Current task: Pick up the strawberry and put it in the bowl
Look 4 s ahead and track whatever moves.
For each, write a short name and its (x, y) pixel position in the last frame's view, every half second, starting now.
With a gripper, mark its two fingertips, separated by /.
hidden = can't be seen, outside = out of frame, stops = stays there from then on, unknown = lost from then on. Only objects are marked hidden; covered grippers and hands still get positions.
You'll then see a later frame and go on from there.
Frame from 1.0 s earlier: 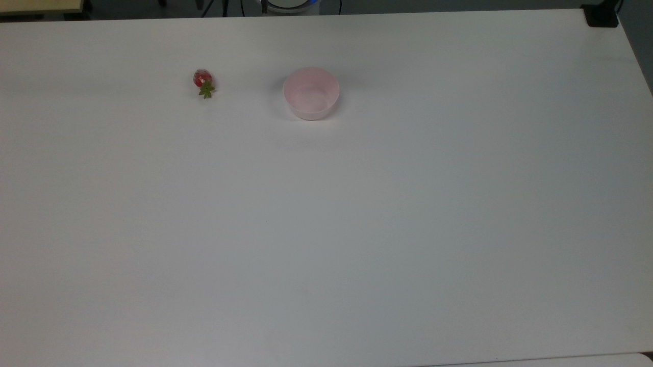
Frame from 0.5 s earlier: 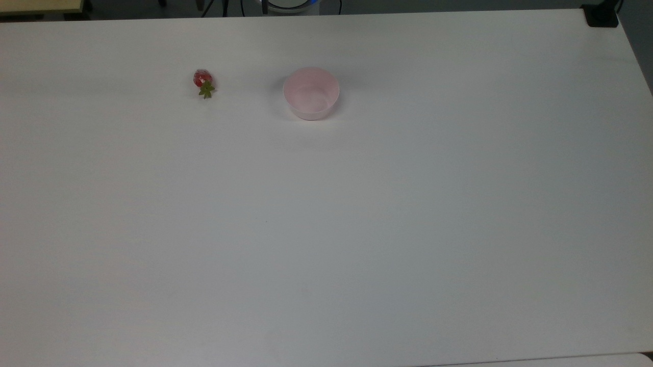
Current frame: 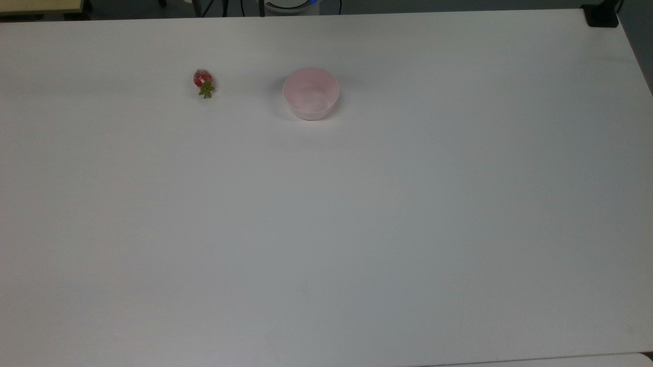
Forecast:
red strawberry with green leaves: (204, 83) (204, 83) (204, 83) (204, 83) (231, 77) (294, 87) (316, 99) stops
black two-finger gripper: (198, 16)/(262, 16) (170, 51)/(224, 47) (172, 71)/(217, 69) (188, 82)/(218, 80) (222, 80)/(246, 78) (285, 91)/(305, 87) (296, 102)/(334, 96) (270, 43)/(325, 44) (223, 11)/(282, 19)

